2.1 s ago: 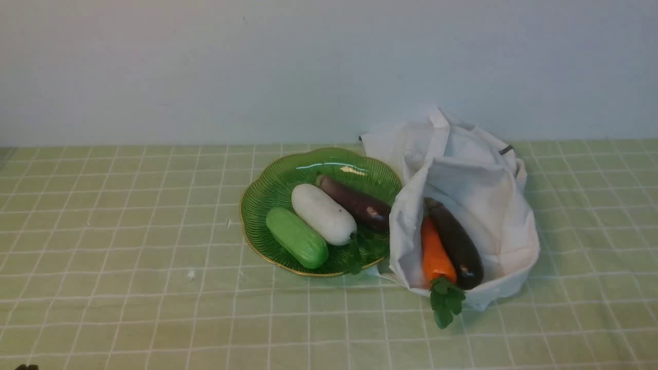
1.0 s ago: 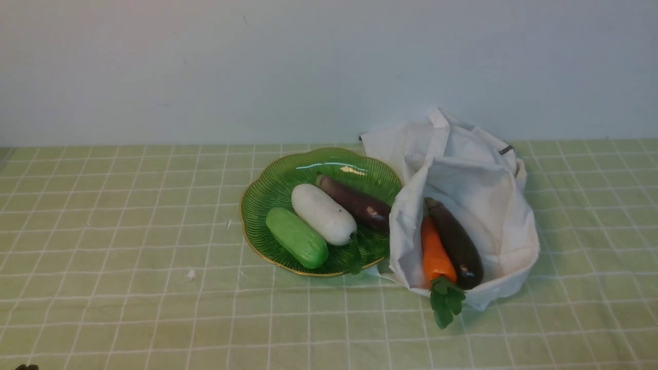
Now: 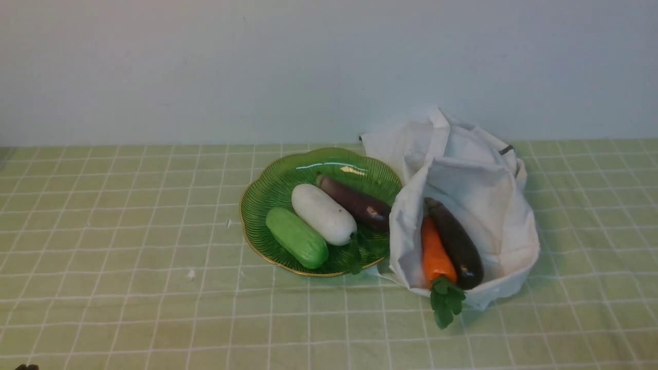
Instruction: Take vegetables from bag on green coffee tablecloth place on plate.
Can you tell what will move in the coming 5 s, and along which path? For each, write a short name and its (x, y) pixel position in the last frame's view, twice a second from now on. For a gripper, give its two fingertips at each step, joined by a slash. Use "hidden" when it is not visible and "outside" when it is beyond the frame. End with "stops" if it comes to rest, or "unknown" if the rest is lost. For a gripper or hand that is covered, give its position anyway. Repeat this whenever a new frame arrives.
dark purple eggplant: (456, 245) (456, 245) (456, 245) (457, 244) (458, 242) (451, 232) (404, 208) (360, 195) (343, 202) (354, 210) (356, 213)
robot's right gripper: outside outside (590, 291)/(591, 291) (469, 252)/(491, 250) (455, 258)/(482, 251) (461, 260)/(484, 252) (453, 239)/(478, 234) (345, 232)/(367, 223) (324, 231)/(359, 215) (302, 86)/(345, 68) outside

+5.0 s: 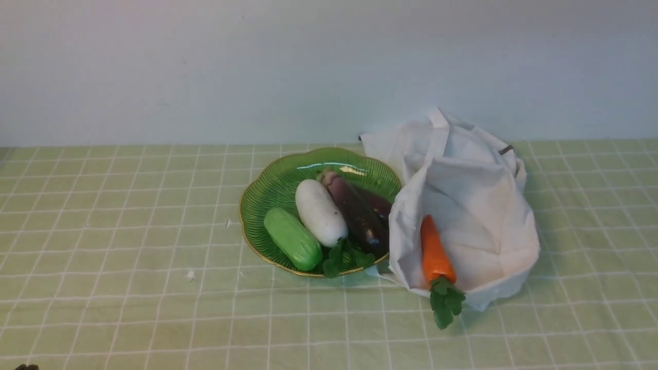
robot's right gripper: outside outside outside outside (657, 257)/(657, 257) outside outside outside stops

